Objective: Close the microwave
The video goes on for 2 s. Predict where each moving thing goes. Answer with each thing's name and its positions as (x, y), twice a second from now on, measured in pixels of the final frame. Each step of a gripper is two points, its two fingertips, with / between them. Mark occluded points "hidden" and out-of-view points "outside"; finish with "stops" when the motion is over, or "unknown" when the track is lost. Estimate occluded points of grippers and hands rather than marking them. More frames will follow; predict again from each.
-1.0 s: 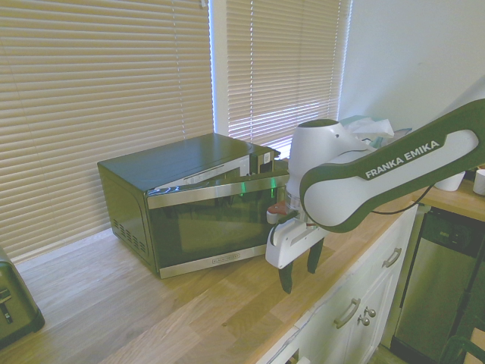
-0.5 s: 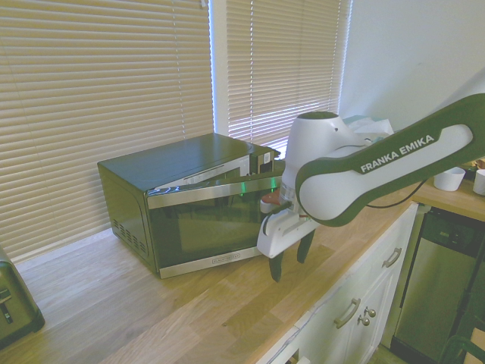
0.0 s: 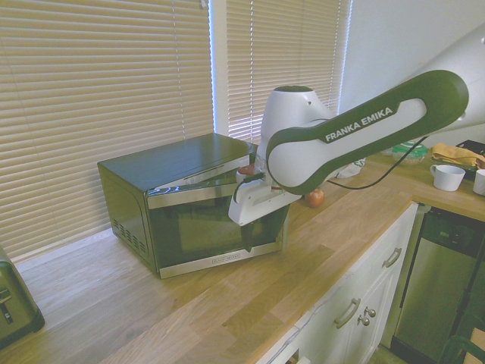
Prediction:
microwave door: (220, 224) (219, 223) (213, 218) (207, 214) (205, 213)
robot gripper: (249, 252)/(275, 235) (233, 228)/(262, 215) (220, 211)/(251, 199) (212, 204)/(244, 193) (214, 207)/(245, 198)

